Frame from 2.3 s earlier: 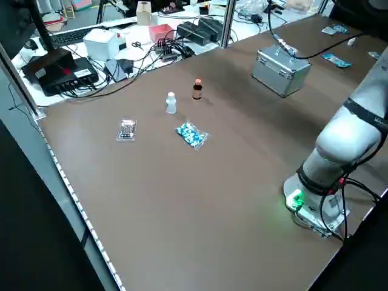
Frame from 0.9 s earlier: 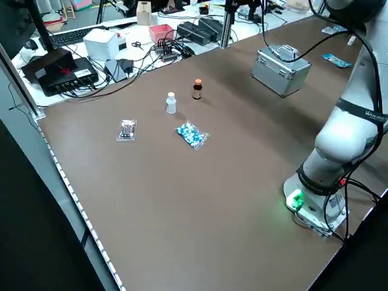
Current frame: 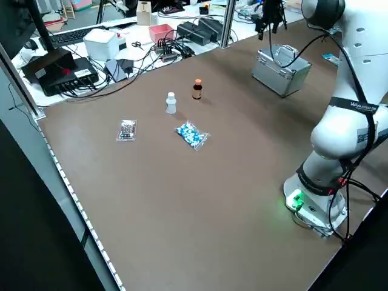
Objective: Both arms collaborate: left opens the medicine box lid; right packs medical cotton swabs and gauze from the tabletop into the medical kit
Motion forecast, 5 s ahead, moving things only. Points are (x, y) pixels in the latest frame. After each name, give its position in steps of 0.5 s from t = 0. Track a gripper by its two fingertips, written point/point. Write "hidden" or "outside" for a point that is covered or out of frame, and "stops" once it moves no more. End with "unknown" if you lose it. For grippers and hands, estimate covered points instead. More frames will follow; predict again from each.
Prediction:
silver medicine box lid: (283, 60) (283, 60) (283, 60) (283, 60) (283, 60) (283, 60) (283, 60) (283, 59) (283, 56) (283, 52) (281, 51)
left gripper: (261, 40)/(286, 30) (268, 43)/(292, 32) (275, 46)/(299, 35) (280, 49)/(298, 40) (284, 51)/(295, 45) (285, 52)/(292, 48) (285, 51)/(289, 49) (284, 51)/(288, 49) (282, 49)/(286, 47) (279, 46)/(283, 44) (275, 46)/(279, 44)

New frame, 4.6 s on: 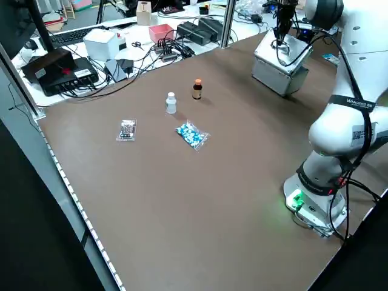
silver medicine box lid: (283, 52) (280, 51) (279, 51) (277, 52) (276, 53) stops
left gripper: (278, 45)/(282, 44) (274, 46)/(278, 45) (271, 48)/(274, 46) (263, 49)/(268, 46) (253, 50)/(262, 46) (241, 41)/(252, 39) (227, 32)/(242, 30) (215, 23)/(232, 22) outside outside outside

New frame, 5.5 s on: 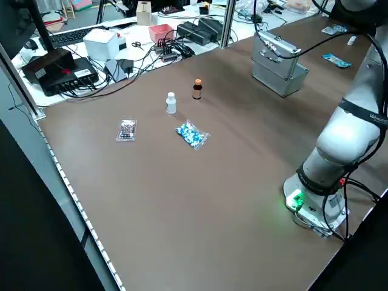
blue cotton swab packet: (336, 61) (336, 61) (336, 61) (336, 61) (336, 61) (336, 61) (336, 61) (336, 61) (337, 61) (337, 61) (324, 49)
right gripper: outside outside outside outside outside (334, 33)/(343, 29) (332, 50)/(341, 46) (333, 58)/(342, 54) (334, 63)/(341, 60) (335, 63)/(339, 60) (322, 52)/(325, 49)

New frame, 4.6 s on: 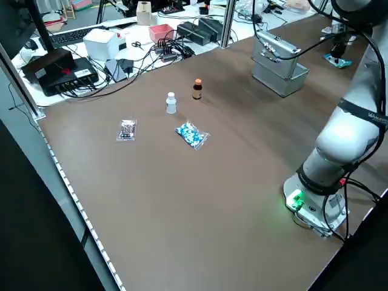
blue cotton swab packet: (337, 61) (321, 46) (305, 32) (298, 47) (293, 56) hidden hidden hidden hidden hidden hidden
right gripper: (335, 62)/(338, 60) (319, 49)/(322, 47) (303, 35)/(306, 33) (296, 48)/(299, 46) (290, 55)/(294, 53) (286, 53)/(292, 51) (282, 50)/(290, 49) (281, 48)/(289, 47) (284, 45)/(291, 44) (286, 42)/(293, 41) (285, 49)/(292, 48)

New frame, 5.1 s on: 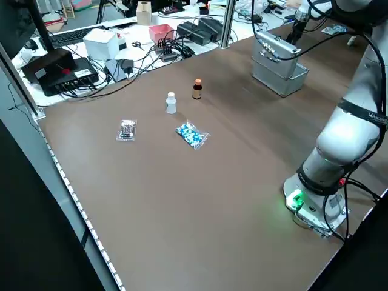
right gripper: (284, 52)/(291, 50) (285, 53)/(291, 52) (286, 55)/(290, 54) (286, 56)/(290, 55) (285, 48)/(289, 47) (284, 41)/(287, 39) (282, 45)/(288, 44) (280, 50)/(288, 50) (283, 45)/(292, 44) (288, 30)/(298, 30) outside

